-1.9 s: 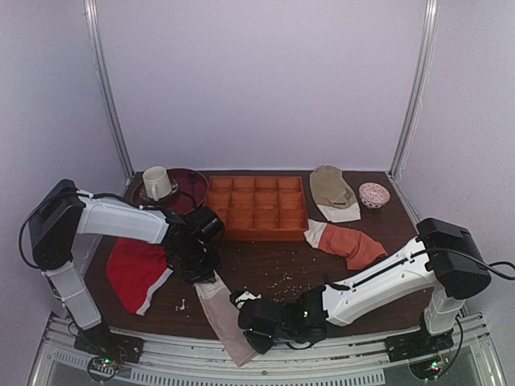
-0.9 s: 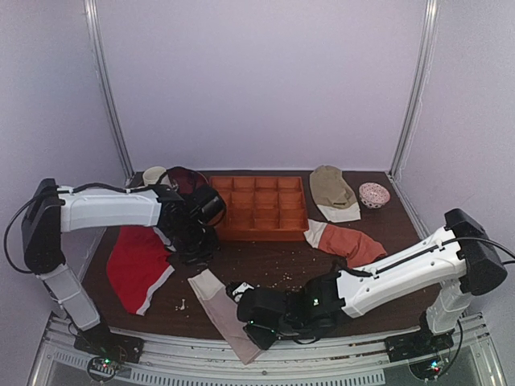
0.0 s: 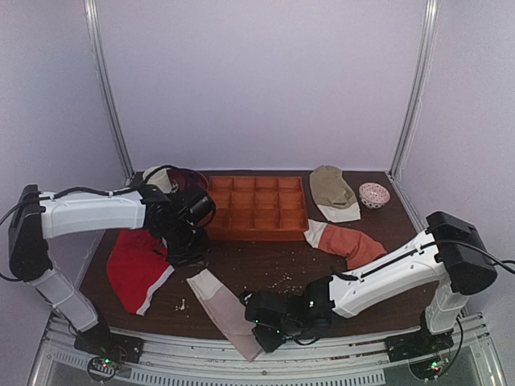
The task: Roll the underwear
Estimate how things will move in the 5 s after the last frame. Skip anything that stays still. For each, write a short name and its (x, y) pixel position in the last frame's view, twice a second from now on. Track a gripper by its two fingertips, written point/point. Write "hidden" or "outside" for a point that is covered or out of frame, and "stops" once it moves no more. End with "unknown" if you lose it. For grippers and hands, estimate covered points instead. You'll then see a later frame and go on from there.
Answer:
pink underwear with cream waistband: (229, 314) (232, 293) (234, 279) (234, 279) (234, 281) (235, 283) (238, 287) (241, 292) stops
left gripper: (187, 270)/(204, 268) (181, 269)/(199, 267) (179, 267)/(197, 264) (184, 262)/(200, 260) (191, 273)/(206, 272) (198, 289)/(212, 288) (194, 296)/(210, 296) (188, 299)/(206, 297) (187, 302)/(206, 297) (199, 307)/(215, 303) (214, 308)/(224, 305)
right gripper: (258, 343)/(268, 351) (265, 298)/(271, 303) (269, 275)/(275, 278) (269, 287)/(278, 292) (267, 281)/(276, 286) (264, 270)/(272, 273) (266, 264)/(274, 268) (275, 258)/(283, 263) (287, 267)/(298, 275) (270, 288)/(283, 298) (270, 294)/(281, 305)

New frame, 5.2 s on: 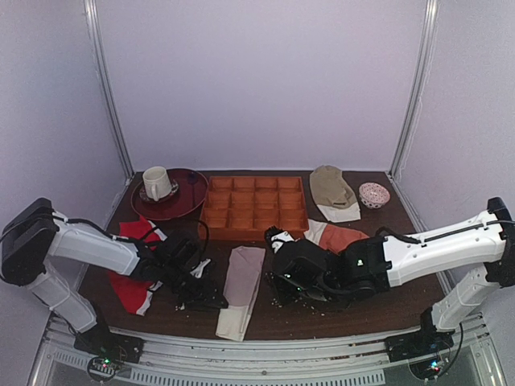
right gripper: (273, 294)/(283, 306) (275, 296)/(285, 306) (270, 309)/(281, 320) (261, 332)/(275, 343) (249, 338)/(262, 345) (246, 327)/(255, 328) (244, 328)/(253, 326) (244, 322)/(252, 320) (245, 310)/(251, 310) (241, 316)/(248, 315) (240, 319)/(247, 317)

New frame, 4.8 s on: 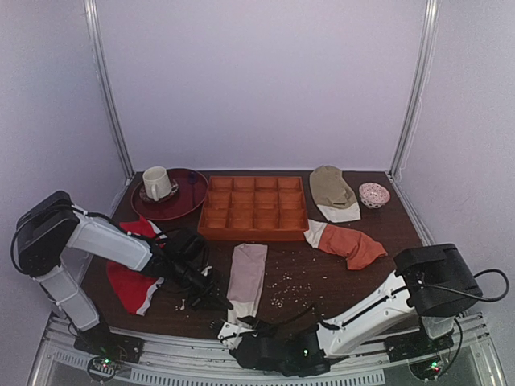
left gripper: (229, 310)/(233, 307) (229, 310)/(233, 307) (226, 308)/(232, 303) (209, 301)/(219, 289) (193, 302)/(204, 288) (195, 300)/(205, 286) (196, 297)/(207, 284) (197, 295)/(208, 284) (200, 296)/(208, 288) (205, 295)/(210, 291) (209, 293)/(213, 290)
right gripper: (238, 319)/(245, 318) (241, 320)/(249, 317) (240, 323)/(250, 321) (233, 330)/(249, 336) (228, 323)/(248, 333) (223, 309)/(242, 318) (220, 302)/(237, 308) (218, 299)/(232, 301) (219, 296)/(227, 298) (219, 292)/(224, 294) (219, 290)/(223, 292)

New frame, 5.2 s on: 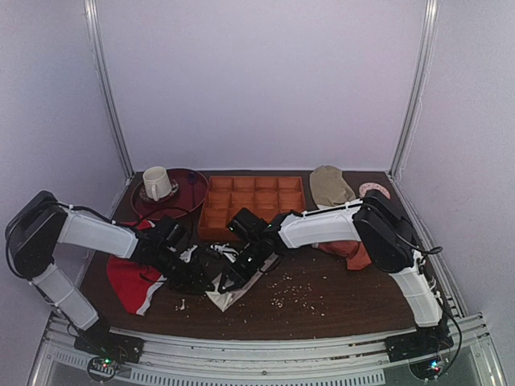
pink underwear with cream waistband: (241, 277) (241, 277) (230, 282) (231, 286) (230, 286) (228, 286) (225, 286) (220, 283) stops
left gripper: (210, 292)/(215, 288) (208, 293)/(212, 290) (201, 303)/(206, 299) (206, 312)/(210, 308) (203, 312)/(208, 308) (202, 312)/(206, 308) (199, 314)/(204, 310) stops
right gripper: (219, 290)/(223, 292) (220, 290)/(224, 292) (231, 291)/(239, 296) (243, 320)/(255, 330) (228, 316)/(236, 319) (219, 313)/(226, 316) (217, 315)/(224, 318) (218, 306)/(224, 309) (217, 311)/(224, 313) stops

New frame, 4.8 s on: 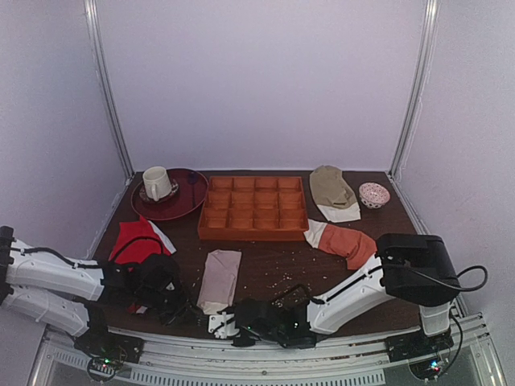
left gripper: (197, 316)/(203, 312) (195, 317)/(201, 312) (192, 317)/(198, 312) (189, 317)/(196, 311) (175, 315)/(187, 306) (170, 313)/(182, 304) (170, 311)/(183, 303) (181, 313)/(192, 306) (191, 314)/(199, 308) (182, 314)/(193, 305) (189, 315)/(197, 309)

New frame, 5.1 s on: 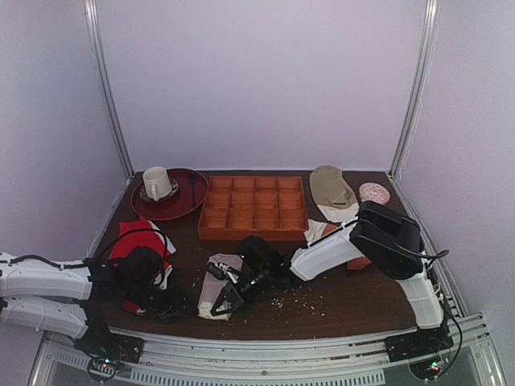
left gripper: (192, 316)/(199, 311) (196, 315)/(201, 310) (199, 314)/(204, 309) (202, 313)/(207, 308) (204, 314)/(208, 309) (206, 313)/(211, 309) (207, 313)/(212, 309) (207, 313)/(212, 309) (204, 312)/(210, 307) (197, 309)/(204, 302) (189, 306)/(199, 298)
right gripper: (211, 312)/(215, 315) (211, 312)/(215, 315) (212, 312)/(216, 315) (212, 312)/(216, 315) (215, 312)/(219, 315) (219, 306)/(225, 309) (219, 312)/(234, 317) (219, 313)/(234, 320) (223, 315)/(234, 321) (221, 312)/(232, 318) (220, 309)/(230, 314)

